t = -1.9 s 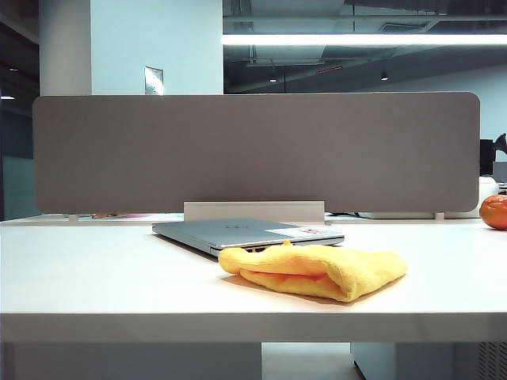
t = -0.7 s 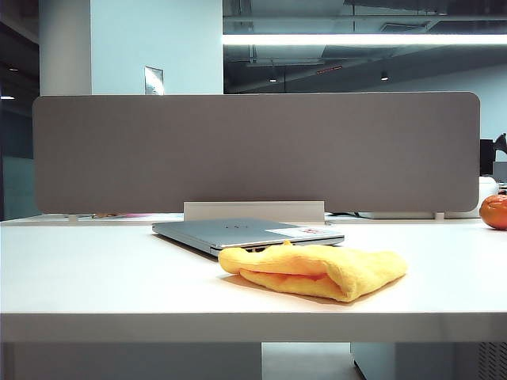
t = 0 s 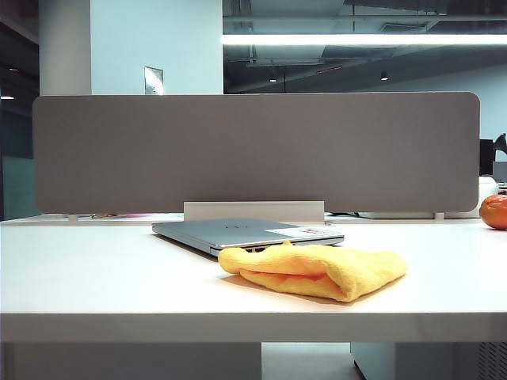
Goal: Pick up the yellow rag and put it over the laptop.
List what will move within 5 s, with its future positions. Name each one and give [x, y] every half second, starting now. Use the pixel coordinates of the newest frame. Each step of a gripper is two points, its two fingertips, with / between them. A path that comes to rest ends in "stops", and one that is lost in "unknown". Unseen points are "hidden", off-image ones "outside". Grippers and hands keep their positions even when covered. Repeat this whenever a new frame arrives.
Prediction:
yellow rag: [314, 272] [314, 272] [314, 272] [314, 272] [314, 272] [314, 272] [314, 272] [314, 272] [320, 271] [339, 268] [337, 227]
robot's left gripper: outside outside outside [132, 138]/[134, 136] [216, 217]/[223, 212] [223, 275]/[262, 239] [245, 276]/[282, 242] [236, 287]/[275, 254] [251, 288]/[280, 261] [278, 260]/[280, 258] [321, 165]/[323, 162]

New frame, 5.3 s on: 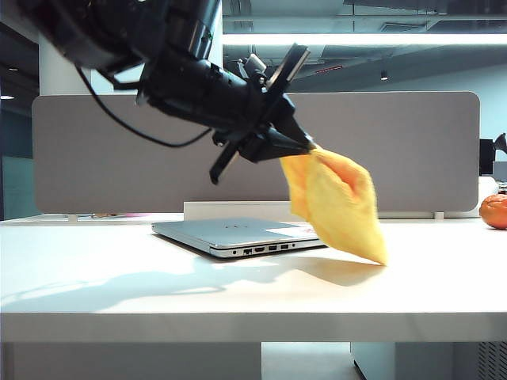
yellow rag: [334, 202] [277, 171] [270, 169] [265, 198] [254, 217] [252, 221] stops
robot's left gripper: [312, 149]/[314, 147] [260, 112]/[262, 110] [264, 117]/[265, 115] [258, 171]/[260, 169] [211, 213]/[220, 209] [173, 226]/[207, 222] [169, 160]/[172, 160] [151, 103]/[153, 103] [118, 88]/[120, 88] [53, 81]/[56, 81] outside

